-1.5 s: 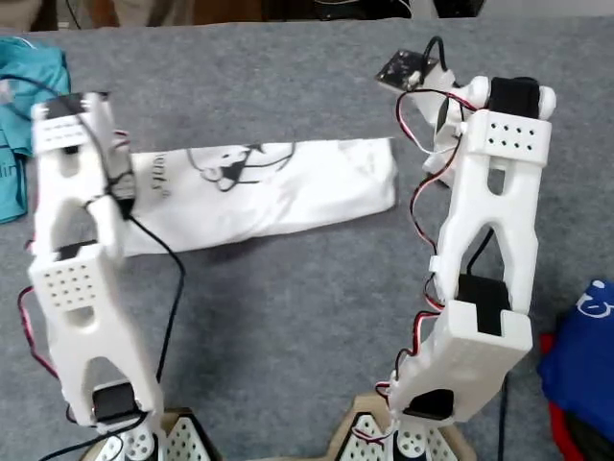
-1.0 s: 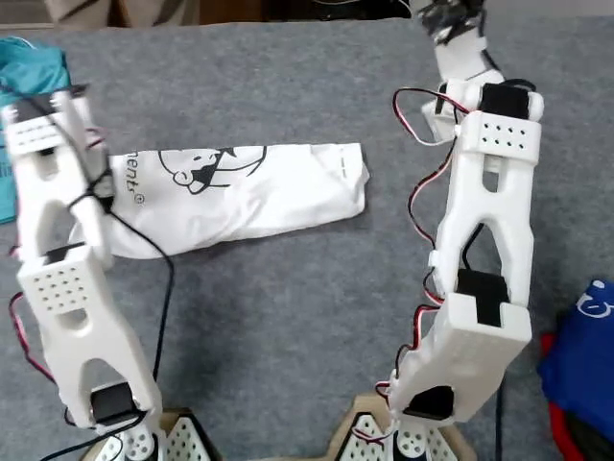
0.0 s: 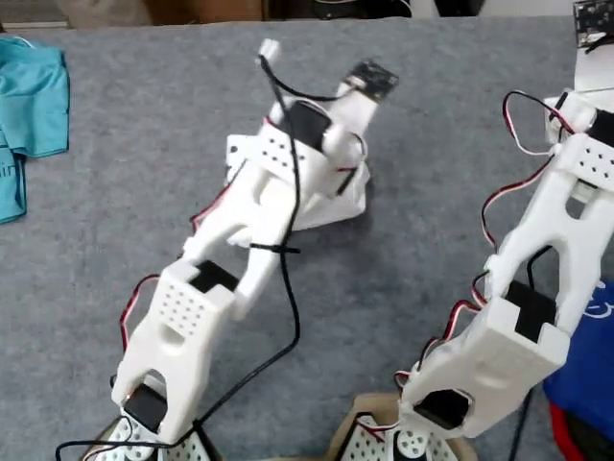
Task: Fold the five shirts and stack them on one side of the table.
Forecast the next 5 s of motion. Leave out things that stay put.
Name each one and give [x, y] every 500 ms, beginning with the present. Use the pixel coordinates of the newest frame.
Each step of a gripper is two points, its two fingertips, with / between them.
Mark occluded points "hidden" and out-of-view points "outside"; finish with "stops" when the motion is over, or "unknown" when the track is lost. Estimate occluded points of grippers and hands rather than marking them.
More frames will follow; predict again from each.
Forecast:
left gripper: [323, 189]/[331, 193] [317, 175]/[333, 179] [310, 161]/[334, 165] [303, 147]/[336, 151] [223, 144]/[243, 144] [223, 166]/[231, 168] [217, 166]/[224, 168] [219, 167]/[227, 169] [220, 175]/[228, 177] [160, 152]/[209, 136] [124, 140]/[192, 115]
right gripper: [558, 145]/[568, 147] [551, 145]/[561, 147] [544, 146]/[554, 147] [537, 146]/[547, 147] [409, 138]/[420, 134] [329, 147]/[341, 142] [348, 168]/[358, 165] [344, 160]/[357, 154] [323, 151]/[336, 146] [307, 159]/[318, 154] [312, 165]/[321, 161]

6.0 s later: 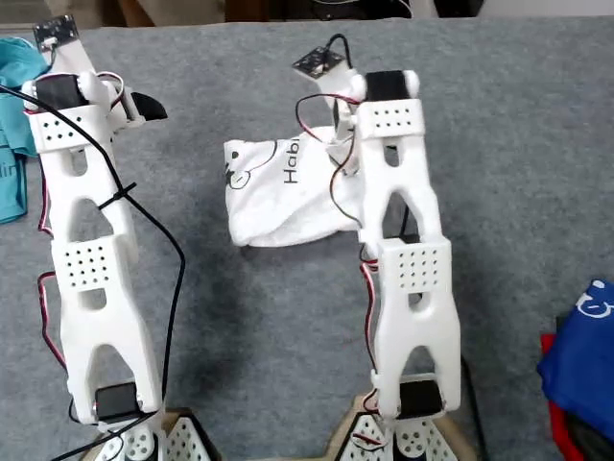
left gripper: [104, 144]/[167, 116] [104, 144]/[167, 116] [134, 139]/[204, 118] [192, 139]/[257, 121] [206, 153]/[250, 142] [221, 166]/[242, 164] [224, 173]/[233, 175] [215, 165]/[225, 167] [223, 161]/[244, 166] [210, 187]/[227, 193] [197, 212]/[210, 219]
right gripper: [346, 172]/[356, 168] [362, 196]/[371, 192] [372, 199]/[382, 195] [368, 163]/[383, 161] [360, 176]/[373, 174] [352, 189]/[364, 186] [352, 190]/[363, 187] [359, 172]/[369, 169] [353, 155]/[366, 152] [365, 178]/[378, 176] [377, 201]/[389, 200]

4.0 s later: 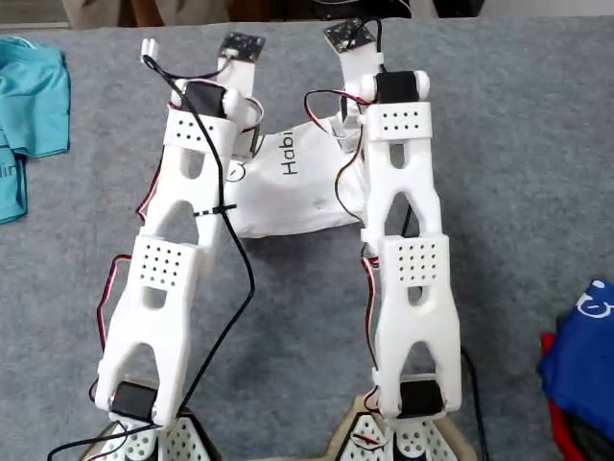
white printed t-shirt: [295, 179] [294, 179] [293, 179] [293, 179] [293, 179] [296, 175] [299, 171] [312, 167] [378, 163] [520, 175] [589, 241]
teal printed t-shirt: [19, 120] [19, 120] [19, 120] [19, 120] [19, 120] [19, 116] [19, 111] stops
left gripper: [223, 161]/[244, 166] [210, 187]/[227, 193] [197, 212]/[210, 219] [154, 267]/[167, 267] [137, 277]/[148, 274] [134, 277]/[145, 274] stops
right gripper: [353, 155]/[366, 152] [365, 178]/[378, 176] [377, 201]/[389, 200] [343, 215]/[356, 218] [317, 197]/[328, 210] [319, 193]/[327, 206] [326, 194]/[332, 203] [343, 189]/[347, 195] [416, 159]/[419, 166] [556, 153]/[559, 159] outside

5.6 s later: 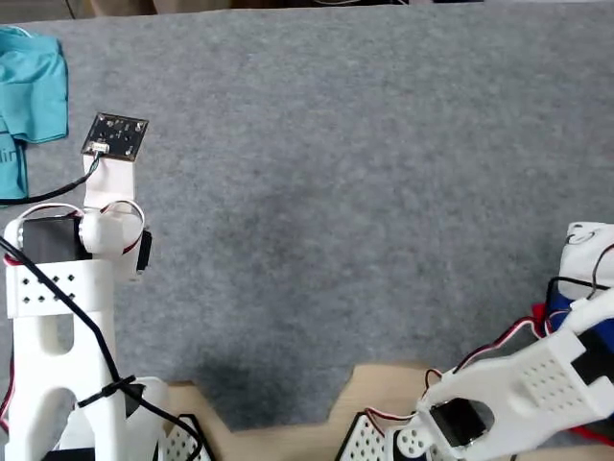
white printed t-shirt: [602, 262] [607, 283] [605, 307] [606, 309] [605, 310] [605, 312] [605, 321] [606, 328] stops
left gripper: [130, 278]/[141, 275] [131, 279]/[142, 276] [131, 279]/[142, 276] [131, 279]/[142, 276] [126, 273]/[136, 270] [110, 253]/[121, 248] [142, 257]/[154, 253] [156, 262]/[167, 259] [154, 239]/[165, 235] [149, 223]/[160, 220] [144, 226]/[155, 226]
right gripper: outside outside outside outside outside outside [404, 203]/[415, 205] [415, 242]/[427, 245] [442, 230]/[453, 232] [490, 221]/[502, 224] [552, 249]/[562, 254]

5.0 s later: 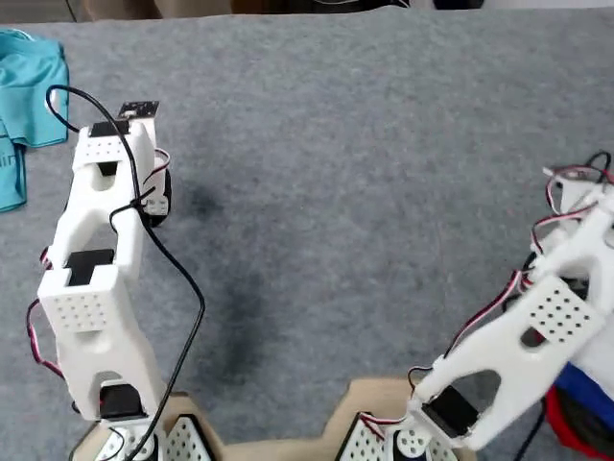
teal printed t-shirt: [19, 111] [19, 111] [19, 111] [19, 111] [19, 113] [24, 119] [88, 146] [173, 205] [232, 275] stops
left gripper: [144, 226]/[155, 226] [90, 188]/[108, 182] [46, 158]/[71, 147] outside [15, 203]/[24, 201] [56, 173]/[65, 170] [175, 175]/[185, 175] [274, 279]/[284, 281] [240, 364]/[271, 350] [96, 273]/[174, 208] [0, 312]/[30, 262]
right gripper: [552, 249]/[562, 254] [495, 226]/[506, 226] [428, 213]/[439, 209] [394, 223]/[404, 219] [408, 223]/[419, 219] [413, 222]/[424, 218] [430, 215]/[440, 212] [494, 203]/[504, 201] [518, 200]/[531, 199] [367, 182]/[389, 175] [211, 216]/[232, 204]

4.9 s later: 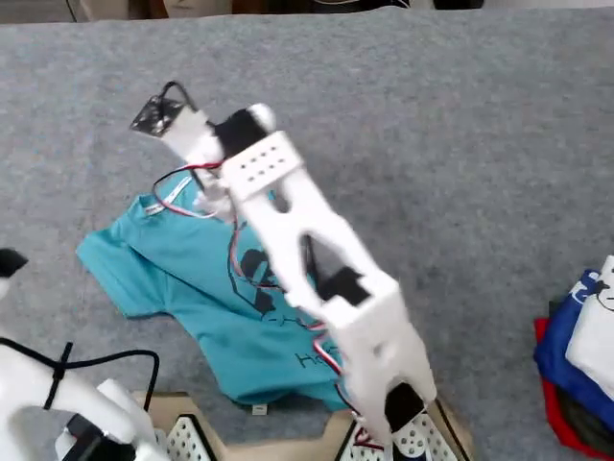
teal printed t-shirt: [232, 279] [232, 279] [255, 264] [303, 248] [350, 232] [389, 219] stops
left gripper: [0, 309]/[28, 259] [0, 321]/[40, 275] [0, 318]/[46, 272] [8, 313]/[58, 267] [15, 309]/[69, 261] [21, 306]/[78, 259] [21, 308]/[76, 263] [22, 309]/[77, 265] [33, 310]/[91, 274] [75, 302]/[132, 272] [153, 298]/[195, 285]
right gripper: [211, 213]/[236, 200] [208, 228]/[218, 222] [284, 186]/[294, 182] [326, 168]/[341, 165] [368, 151]/[389, 147] [378, 140]/[404, 135] [287, 156]/[310, 147] [293, 166]/[307, 160] [312, 159]/[322, 156] [338, 143]/[347, 140] [357, 137]/[366, 135]

